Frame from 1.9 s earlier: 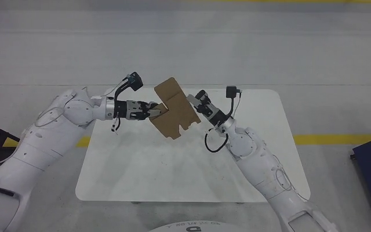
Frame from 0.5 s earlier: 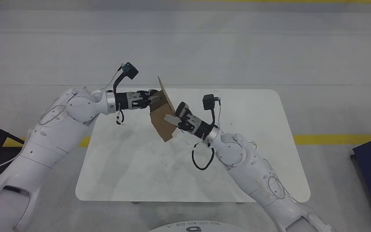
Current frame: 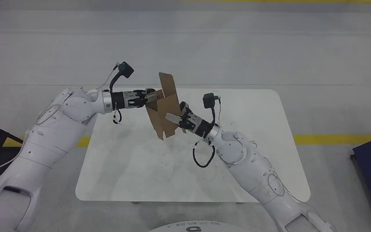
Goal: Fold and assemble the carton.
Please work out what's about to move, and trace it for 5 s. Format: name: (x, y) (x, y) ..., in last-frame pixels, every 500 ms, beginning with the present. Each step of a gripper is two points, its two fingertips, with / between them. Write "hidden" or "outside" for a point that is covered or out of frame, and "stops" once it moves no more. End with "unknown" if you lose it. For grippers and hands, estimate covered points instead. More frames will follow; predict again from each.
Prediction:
brown cardboard carton: (163, 107) (161, 97) (164, 98) (167, 98) (170, 98) (173, 98) (173, 99) (171, 107) (169, 117) (169, 120) (169, 116)
left gripper: (157, 97)/(155, 93) (146, 90)/(143, 86) (149, 91)/(146, 87) (149, 90)/(147, 87) (147, 88)/(146, 86) (144, 87)/(146, 85) (132, 85)/(136, 81) (130, 94)/(131, 82) (141, 110)/(141, 92) (147, 122)/(148, 101) (149, 125)/(152, 105)
right gripper: (166, 115)/(181, 103) (191, 110)/(212, 99) (186, 117)/(202, 102) (186, 118)/(198, 105) (189, 116)/(198, 106) (193, 113)/(198, 107) (194, 113)/(197, 108) (190, 115)/(192, 112) (190, 119)/(190, 119) (190, 119)/(189, 121) (191, 116)/(190, 118)

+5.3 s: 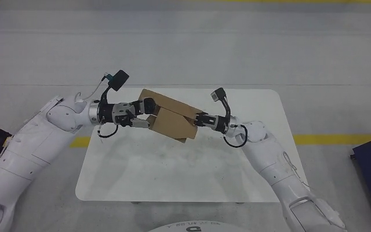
brown cardboard carton: (170, 116) (170, 117) (169, 115) (169, 117) (167, 124) (176, 113) (175, 104) (173, 98) (171, 98) (170, 103) (168, 110)
left gripper: (150, 125)/(155, 105) (150, 119)/(154, 103) (150, 129)/(155, 111) (152, 127)/(157, 111) (154, 111)/(158, 97) (150, 111)/(156, 97) (148, 106)/(154, 91) (137, 89)/(146, 93) (139, 84)/(146, 94) (147, 86)/(150, 99) (152, 90)/(155, 105)
right gripper: (191, 117)/(190, 119) (187, 118)/(187, 121) (191, 115)/(190, 118) (190, 116)/(189, 119) (188, 120)/(187, 123) (199, 108)/(197, 113) (198, 102)/(196, 106) (195, 98)/(193, 103) (194, 98)/(192, 103) (192, 101)/(190, 105) (189, 105)/(188, 110)

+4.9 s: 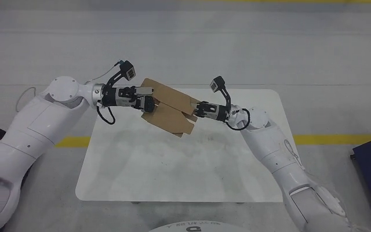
brown cardboard carton: (168, 108) (166, 114) (166, 114) (163, 115) (163, 114) (164, 113) (163, 113) (164, 91) (162, 84) (166, 92) (180, 95)
left gripper: (153, 90)/(154, 105) (150, 88)/(157, 107) (152, 88)/(161, 108) (159, 95)/(161, 110) (165, 96)/(163, 110) (170, 108)/(166, 110) (170, 106)/(166, 108) (168, 89)/(165, 92) (166, 82)/(163, 85) (170, 84)/(165, 89) (182, 86)/(176, 92)
right gripper: (190, 104)/(188, 108) (187, 111)/(185, 115) (182, 115)/(181, 118) (180, 117)/(180, 119) (180, 118)/(180, 121) (180, 118)/(180, 121) (180, 118)/(180, 121) (189, 113)/(186, 122) (208, 102)/(200, 116) (214, 88)/(206, 106) (200, 86)/(194, 104)

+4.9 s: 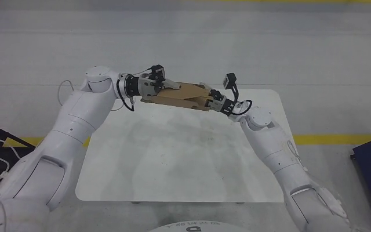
brown cardboard carton: (179, 96) (180, 95) (180, 96) (181, 92) (182, 89) (181, 98) (176, 93) (171, 84) (166, 77) (166, 96) (165, 93)
left gripper: (181, 86)/(175, 92) (185, 83)/(179, 90) (186, 81)/(180, 88) (185, 81)/(180, 87) (185, 80)/(180, 86) (188, 82)/(183, 88) (183, 78)/(177, 84) (175, 73)/(170, 79) (169, 68)/(165, 75) (174, 91)/(169, 95) (173, 89)/(169, 93)
right gripper: (201, 84)/(195, 101) (198, 94)/(192, 110) (195, 98)/(191, 111) (196, 96)/(191, 110) (197, 94)/(191, 108) (192, 100)/(188, 110) (193, 98)/(190, 111) (195, 95)/(193, 111) (197, 93)/(195, 111) (205, 100)/(205, 117) (212, 100)/(211, 117)

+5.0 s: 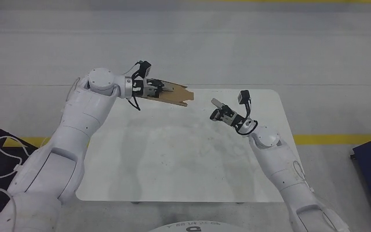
brown cardboard carton: (165, 93) (165, 99) (166, 110) (166, 118) (168, 120) (169, 126) (169, 125) (170, 116) (169, 103) (166, 93) (163, 86)
left gripper: (173, 89)/(169, 93) (175, 104)/(172, 105) (177, 117)/(173, 117) (176, 126)/(172, 124) (177, 130)/(173, 128) (179, 129)/(175, 127) (181, 123)/(177, 121) (180, 115)/(176, 114) (177, 104)/(173, 104) (174, 93)/(170, 94) (172, 84)/(167, 87)
right gripper: (212, 100)/(211, 117) (215, 97)/(216, 113) (215, 94)/(218, 111) (202, 97)/(208, 109) (187, 107)/(195, 114) (181, 120)/(189, 125) (182, 124)/(189, 129) (184, 122)/(189, 127) (190, 116)/(193, 123) (199, 112)/(203, 120) (207, 108)/(211, 119)

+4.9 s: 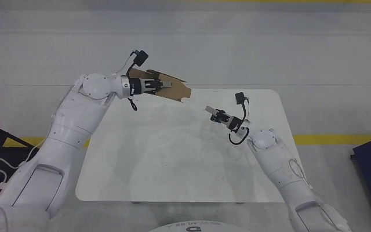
brown cardboard carton: (163, 85) (164, 94) (168, 95) (173, 91) (174, 93) (175, 96) (176, 99) (178, 101) (178, 101) (174, 100) (170, 99)
left gripper: (172, 84)/(168, 86) (171, 86)/(166, 90) (171, 82)/(166, 88) (173, 76)/(169, 83) (177, 79)/(173, 86) (181, 82)/(176, 88) (184, 86)/(178, 92) (187, 88)/(181, 93) (187, 88)/(181, 93) (183, 87)/(177, 93) (179, 86)/(173, 92)
right gripper: (206, 108)/(211, 118) (209, 110)/(209, 120) (208, 114)/(203, 120) (203, 114)/(196, 117) (202, 108)/(195, 115) (200, 101)/(194, 112) (196, 97)/(189, 109) (194, 99)/(188, 107) (194, 99)/(189, 107) (195, 103)/(191, 111) (197, 108)/(194, 115)

